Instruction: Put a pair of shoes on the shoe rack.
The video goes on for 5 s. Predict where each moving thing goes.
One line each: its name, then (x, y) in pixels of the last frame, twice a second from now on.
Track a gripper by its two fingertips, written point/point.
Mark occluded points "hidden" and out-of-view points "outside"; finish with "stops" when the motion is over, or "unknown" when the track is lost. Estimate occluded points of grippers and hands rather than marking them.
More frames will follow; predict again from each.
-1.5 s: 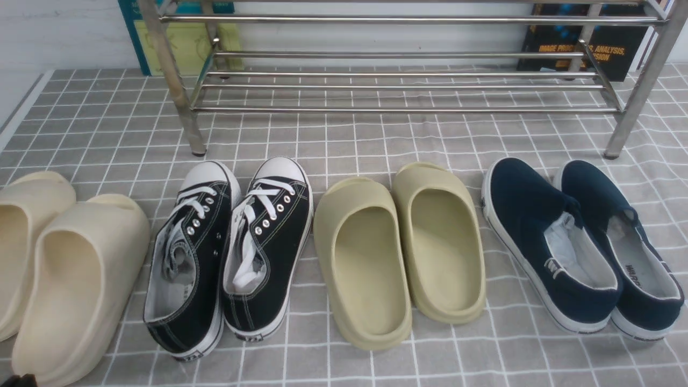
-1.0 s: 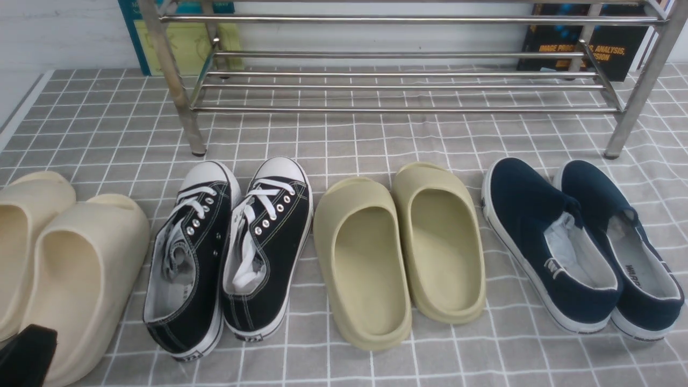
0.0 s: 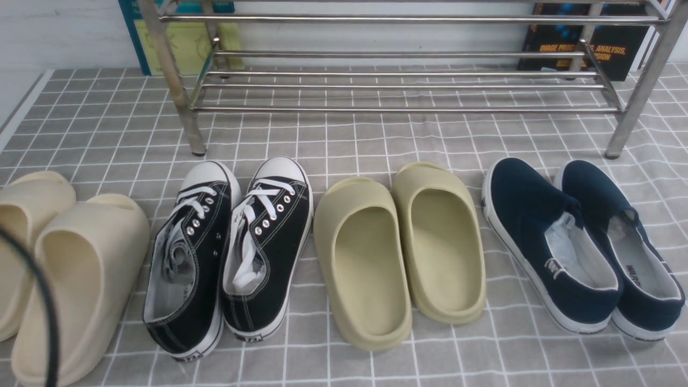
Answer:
black lace-up canvas sneaker: (192, 260) (192, 260) (192, 260) (200, 236) (235, 135) (265, 111) (265, 83) stops
robot's left gripper: outside (56, 311)/(56, 311) (125, 295)/(171, 289) (154, 291)/(154, 291) (188, 155)/(188, 155) (231, 123)/(231, 123) (239, 93)/(239, 93) (220, 85)/(243, 80) outside (186, 225)/(186, 225) (214, 275)/(236, 275)

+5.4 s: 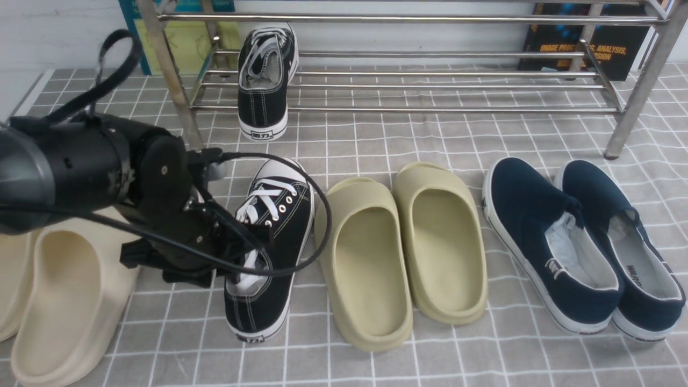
black lace-up canvas sneaker: (268, 249) (261, 243) (301, 169) (332, 108) (328, 99) (324, 91) (320, 84) stops
robot's left gripper: (210, 279)/(237, 276) (226, 258)/(226, 258) (276, 184)/(276, 184) (305, 120)/(305, 120) (306, 92)/(306, 92) (293, 82)/(298, 80) (270, 59)/(287, 55) (286, 144)/(286, 144) (313, 133)/(313, 133) (252, 63)/(252, 63) (114, 56)/(114, 56)

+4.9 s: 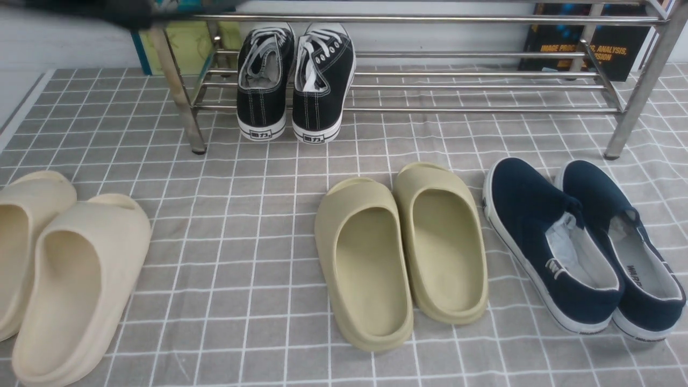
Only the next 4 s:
robot's left gripper: (140, 18)/(140, 18) (1, 241)/(1, 241) outside outside (8, 360)/(8, 360) outside stops

